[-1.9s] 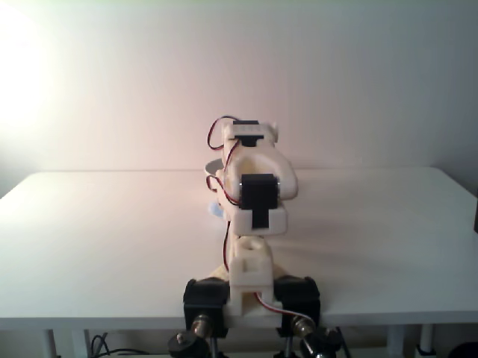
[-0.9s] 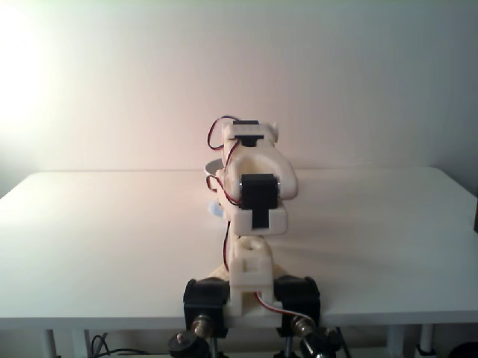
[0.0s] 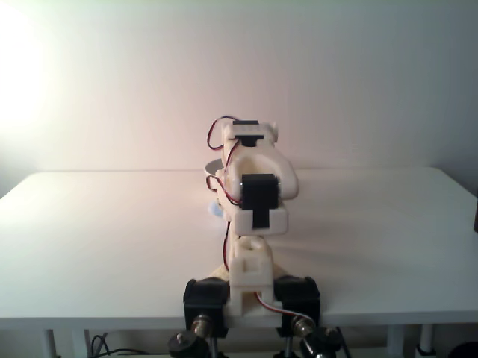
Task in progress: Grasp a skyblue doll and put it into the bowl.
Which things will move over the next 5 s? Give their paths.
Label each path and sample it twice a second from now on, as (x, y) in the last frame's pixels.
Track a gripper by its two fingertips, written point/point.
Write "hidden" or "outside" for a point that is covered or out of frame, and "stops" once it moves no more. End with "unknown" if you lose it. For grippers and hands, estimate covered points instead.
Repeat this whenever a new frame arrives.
white robot gripper: (242, 218)/(246, 222) (242, 218)/(246, 222) (243, 213)/(247, 217) (243, 208)/(248, 212) (245, 189)/(249, 192) (246, 162)/(251, 164) (246, 137)/(251, 139) (246, 113)/(253, 115) (232, 132)/(256, 132) (215, 146)/(259, 149) (195, 130)/(260, 150)

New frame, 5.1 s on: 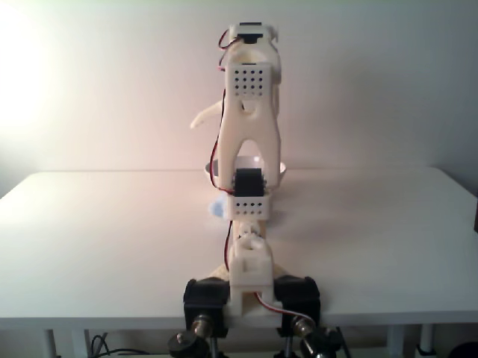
sky-blue plush doll: (240, 207) (240, 207) (240, 207) (240, 207) (240, 207) (242, 205) (248, 203) (254, 174) (254, 142) (249, 114) (240, 99)
white robot gripper: (191, 127)/(260, 151) (193, 159)/(261, 181) (196, 167)/(264, 188) (200, 187)/(266, 207) (200, 201)/(267, 219) (218, 217)/(264, 218) (240, 218)/(263, 216) (248, 186)/(264, 185) (248, 151)/(264, 149) (243, 121)/(259, 120) (235, 102)/(251, 103)

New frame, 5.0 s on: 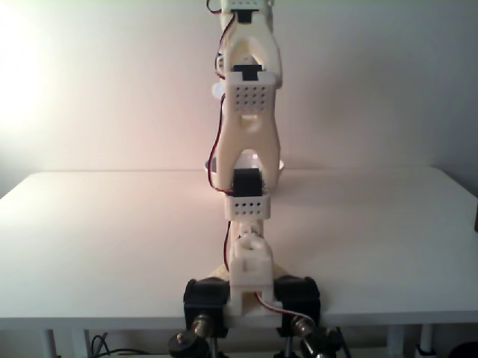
sky-blue plush doll: (240, 99) (241, 96) (241, 110) (240, 119) (240, 125) (234, 146) (239, 164) (240, 167) (240, 167) (240, 167) hidden
white robot gripper: (235, 102)/(251, 103) (234, 97)/(249, 98) (233, 111)/(249, 112) (232, 119)/(248, 119) (232, 125)/(248, 126) (198, 115)/(248, 125) (186, 108)/(248, 125) (226, 116)/(250, 119) (242, 114)/(250, 114) (243, 98)/(249, 98) (242, 93)/(248, 94)

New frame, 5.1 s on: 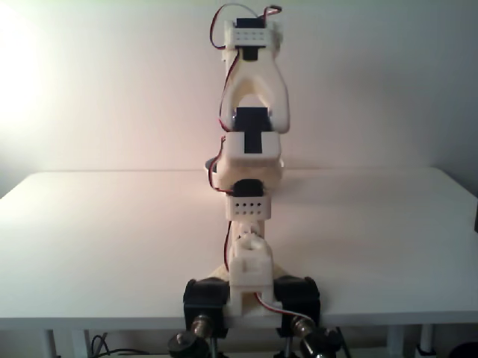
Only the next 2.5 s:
white robot gripper: (242, 93)/(248, 94) (240, 143)/(246, 144) (238, 186)/(244, 188) (239, 219)/(245, 222) (243, 219)/(249, 222) (243, 219)/(249, 222)

